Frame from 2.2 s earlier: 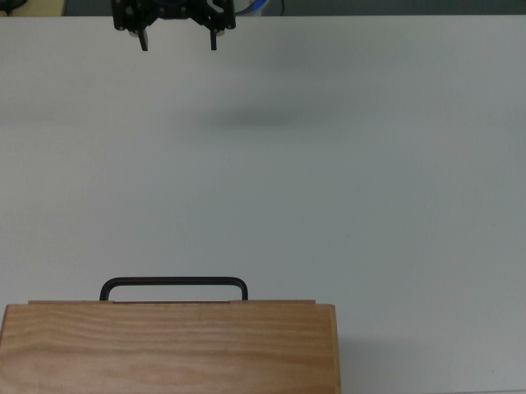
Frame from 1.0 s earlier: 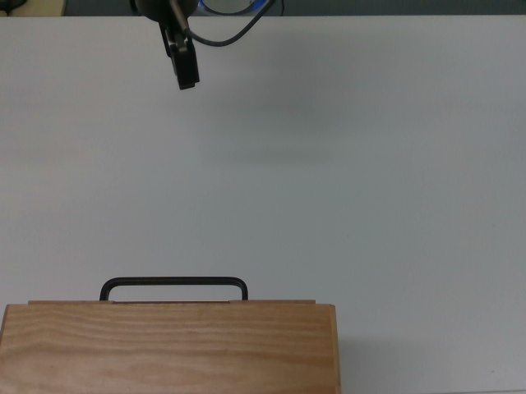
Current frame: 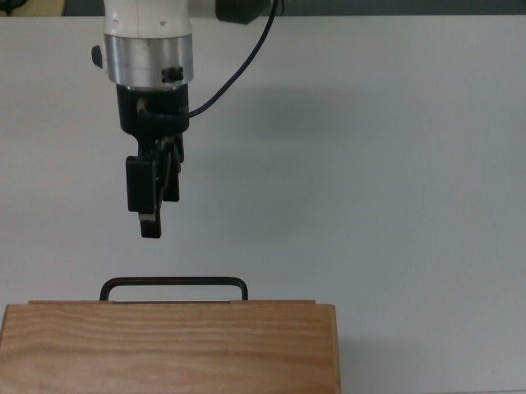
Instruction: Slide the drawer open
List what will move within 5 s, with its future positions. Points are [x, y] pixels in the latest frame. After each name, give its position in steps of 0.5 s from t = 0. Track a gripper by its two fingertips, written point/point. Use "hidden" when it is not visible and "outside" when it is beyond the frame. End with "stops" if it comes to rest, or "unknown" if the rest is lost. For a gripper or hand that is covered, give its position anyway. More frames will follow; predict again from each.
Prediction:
wooden drawer with black handle: [170, 387] [170, 387] [170, 387] [171, 386] [173, 361] [176, 321] [179, 281] [182, 241] [187, 203] [190, 185] [188, 186]
wooden cabinet: [169, 349] [169, 349] [169, 349] [169, 349] [169, 349] [169, 349] [169, 349] [169, 349] [169, 347] [170, 336] [170, 336]
gripper: [170, 202]/[152, 235] [165, 253]/[145, 276] [180, 286]/[175, 295] [184, 290]/[182, 294] [185, 265]/[183, 269] [187, 215]/[186, 218] [190, 178]/[188, 182] [188, 152]/[186, 157] [187, 105]/[186, 111] [186, 80]/[185, 87] [194, 54]/[189, 83]

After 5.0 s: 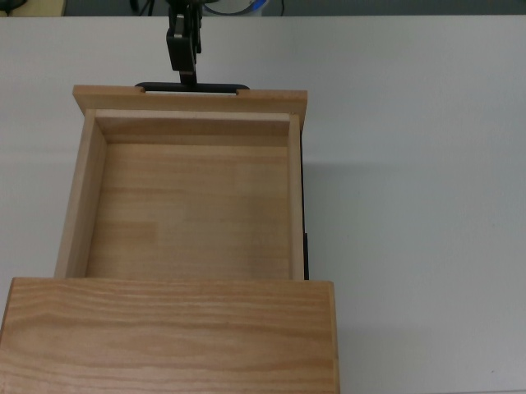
gripper: [194, 54]/[189, 83] [185, 33]/[200, 75] [173, 31]/[218, 61] [156, 42]/[215, 55] [156, 38]/[214, 46] [156, 41]/[215, 48] [166, 47]/[225, 52] [165, 56]/[224, 61] stops

